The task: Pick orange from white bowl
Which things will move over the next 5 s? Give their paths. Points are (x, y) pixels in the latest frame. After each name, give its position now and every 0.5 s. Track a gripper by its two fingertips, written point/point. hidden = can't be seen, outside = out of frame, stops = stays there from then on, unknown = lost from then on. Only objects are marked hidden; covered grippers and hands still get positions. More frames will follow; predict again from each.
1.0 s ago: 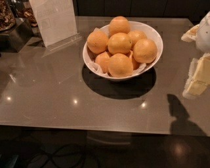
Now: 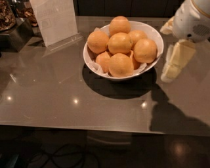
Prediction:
robot gripper: (166, 80)/(161, 31) (152, 68)/(150, 25) (150, 67)/(151, 26) (146, 66)/(152, 29) (144, 64)/(150, 32) (141, 62)/(148, 36) (139, 63)/(148, 39) (138, 66)/(147, 41) (137, 66)/(147, 43) (138, 65)/(147, 43) (139, 64)/(147, 44)

